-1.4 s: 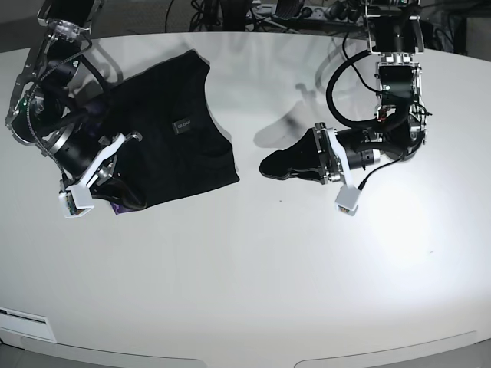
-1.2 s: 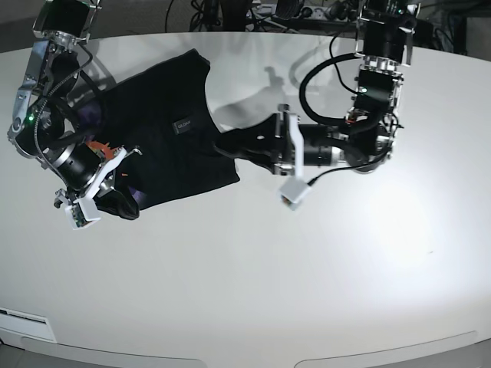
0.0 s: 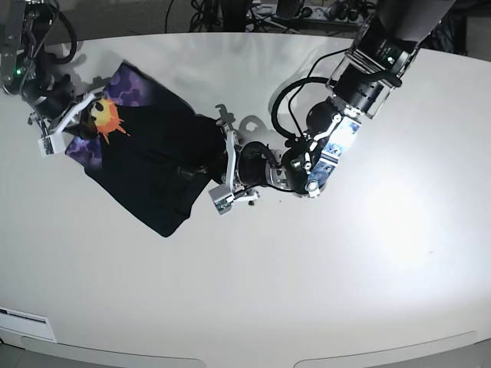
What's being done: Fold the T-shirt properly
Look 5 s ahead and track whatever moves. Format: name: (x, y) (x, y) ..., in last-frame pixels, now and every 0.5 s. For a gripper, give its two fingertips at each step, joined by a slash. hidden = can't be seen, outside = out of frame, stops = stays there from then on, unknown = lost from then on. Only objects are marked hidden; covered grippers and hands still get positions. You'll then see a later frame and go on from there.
black T-shirt with sun print: (146, 148) (171, 135) stops
robot's left gripper: (195, 164)/(195, 164) (204, 222)/(203, 221) (233, 215)/(233, 214) (247, 172)/(246, 171) (234, 188)/(234, 187) (248, 221)/(248, 220) (330, 104)/(329, 104) outside outside outside (294, 8)/(294, 8)
robot's right gripper: (95, 127)/(95, 127) (142, 100)/(141, 100) (81, 126)/(80, 126) (96, 99)/(95, 99) (104, 98)/(103, 98) (98, 123)/(97, 124) (84, 69)/(83, 70) (91, 2)/(91, 2) outside outside (198, 5)/(197, 6)

